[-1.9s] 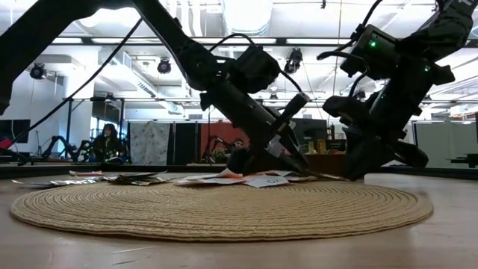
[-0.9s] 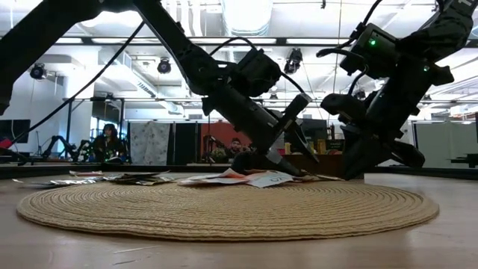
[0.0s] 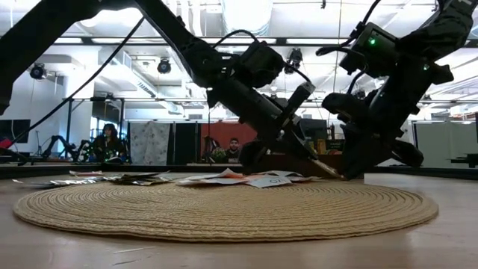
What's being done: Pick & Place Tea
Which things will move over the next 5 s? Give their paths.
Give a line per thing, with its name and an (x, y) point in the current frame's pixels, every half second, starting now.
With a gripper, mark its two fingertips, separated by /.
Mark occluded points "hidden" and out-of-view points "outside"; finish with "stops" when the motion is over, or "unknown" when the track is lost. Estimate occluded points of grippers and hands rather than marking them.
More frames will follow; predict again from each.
orange and yellow tea packet: (327, 168) (335, 133) (336, 122) (336, 118) (336, 118) (337, 118) (335, 108) (329, 84) (325, 74) (320, 70) (322, 75)
robot's left gripper: (315, 158)/(315, 158) (326, 114)/(326, 114) (324, 103)/(324, 103) (324, 103)/(324, 103) (323, 104)/(323, 104) (326, 96)/(328, 94) (288, 100)/(294, 98) (305, 78)/(310, 70) (303, 83)/(308, 74) (308, 76)/(308, 74) (306, 81)/(306, 81)
robot's right gripper: (341, 174)/(346, 178) (361, 111)/(363, 115) (357, 84)/(355, 87) (344, 99)/(340, 104) (340, 107)/(338, 109) (343, 111)/(343, 111) (345, 104)/(345, 104) (335, 75)/(335, 75) (330, 66)/(330, 66) (327, 65)/(327, 65) (337, 76)/(337, 80)

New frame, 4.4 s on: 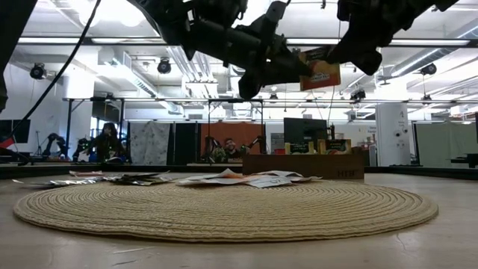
orange and yellow tea packet: (320, 69) (322, 74) (324, 79) (326, 84) (325, 87) (324, 90) (328, 116) (333, 141) (336, 154) stops
robot's left gripper: (306, 77)/(309, 73) (306, 80)/(306, 80) (309, 93)/(309, 93) (314, 87)/(314, 87) (314, 89)/(314, 89) (307, 94)/(310, 91) (284, 100)/(293, 92) (250, 99)/(260, 93) (215, 99)/(223, 92) (195, 110)/(203, 102) (190, 117)/(197, 107)
robot's right gripper: (328, 64)/(328, 64) (337, 77)/(337, 79) (348, 68)/(345, 74) (322, 73)/(319, 78) (327, 78)/(325, 80) (327, 80)/(327, 80) (338, 115)/(338, 115) (340, 136)/(340, 136) (340, 146)/(340, 146) (335, 133)/(333, 131) (325, 110)/(326, 109)

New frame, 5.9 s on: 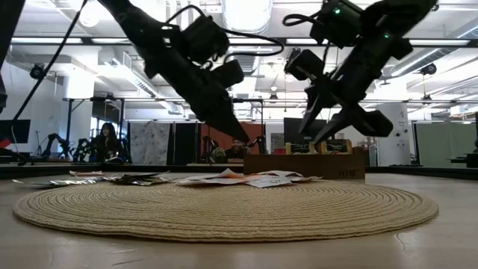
white and orange Tazo tea packet: (276, 175) (276, 175) (277, 174) (279, 171) (280, 169) (281, 167) (281, 165) (294, 154) (310, 132) (308, 114) (299, 105)
round woven placemat: (226, 211) (226, 211) (226, 211) (230, 212) (237, 215) (241, 216) stops
robot's left gripper: (247, 141)/(247, 141) (249, 156)/(247, 156) (254, 159)/(252, 160) (254, 181)/(252, 181) (262, 174)/(261, 174) (270, 165)/(270, 164) (272, 163)/(272, 162) (266, 164)/(266, 163) (281, 101)/(281, 98) (283, 94)/(282, 89) (281, 100)/(281, 96)
robot's right gripper: (301, 135)/(313, 144) (279, 164)/(296, 177) (279, 164)/(296, 176) (282, 167)/(298, 177) (280, 164)/(292, 171) (280, 165)/(292, 172) (282, 166)/(290, 171) (288, 147)/(288, 147) (308, 111)/(308, 111) (308, 107)/(308, 107) (299, 97)/(299, 97)

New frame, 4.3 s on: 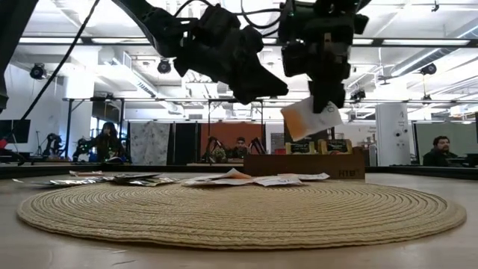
white and orange Tazo tea packet: (311, 117) (303, 109) (294, 100) (286, 92) (277, 83) (278, 81) (274, 86) (277, 76) (278, 78) (278, 81) (278, 101)
robot's left gripper: (285, 92)/(285, 88) (282, 97)/(281, 92) (281, 99)/(281, 98) (276, 111)/(276, 110) (265, 83)/(265, 82) (266, 82)/(267, 81) (265, 83)/(266, 82) (269, 75)/(269, 74) (267, 81)/(268, 80) (267, 83)/(268, 81) (243, 128)/(253, 118)
robot's right gripper: (317, 112)/(317, 112) (303, 101)/(303, 101) (299, 97)/(299, 98) (297, 88)/(298, 94) (286, 69)/(289, 78) (282, 71)/(283, 82) (286, 63)/(287, 74) (284, 62)/(284, 73) (280, 66)/(280, 73) (280, 73)/(280, 73) (284, 93)/(284, 93)

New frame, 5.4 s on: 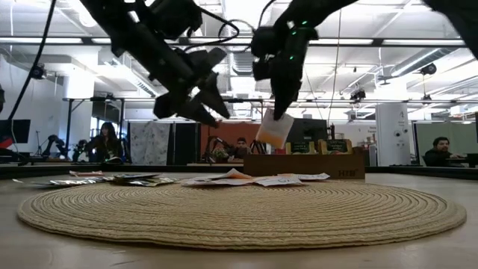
white and orange Tazo tea packet: (275, 129) (265, 140) (266, 147) (266, 153) stops
red and tan tea packet: (87, 174) (87, 174) (87, 174) (87, 174) (87, 174) (87, 174) (87, 174) (87, 174) (87, 174) (87, 174) (134, 174)
robot's left gripper: (217, 126)/(227, 118) (175, 137)/(184, 130) (171, 127)/(178, 118) (171, 127)/(177, 118) (171, 127)/(177, 118) (175, 117)/(182, 107) (127, 145)/(137, 143) (100, 157)/(110, 160) (100, 161)/(101, 161) (91, 174)/(91, 174) (142, 173)/(142, 173)
robot's right gripper: (276, 119)/(276, 119) (265, 130)/(265, 130) (269, 148)/(269, 148) (265, 146)/(265, 146) (256, 131)/(257, 131) (237, 93)/(239, 98) (232, 91)/(235, 94) (235, 96)/(239, 98) (241, 101)/(243, 103) stops

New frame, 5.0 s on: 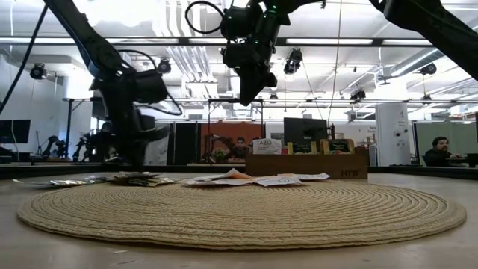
red and tan tea packet: (134, 174) (166, 175) (178, 176) (179, 176) (180, 176) (185, 175) (191, 173) stops
robot's left gripper: (142, 173)/(142, 173) (166, 188)/(166, 188) (189, 171)/(189, 171) (189, 150)/(189, 150) (166, 174)/(166, 174) (173, 173)/(173, 173) (181, 180)/(181, 180) (180, 182)/(180, 182) (180, 182)/(180, 182) (182, 181)/(182, 180) (183, 179)/(183, 179)
robot's right gripper: (242, 104)/(244, 105) (244, 104)/(246, 105) (244, 105)/(246, 106) (231, 119)/(232, 121) (220, 130)/(223, 133) (218, 144)/(222, 147) (217, 153)/(220, 155) (214, 162)/(223, 168) (202, 166)/(219, 177) (199, 165)/(213, 175) (197, 166)/(204, 171)

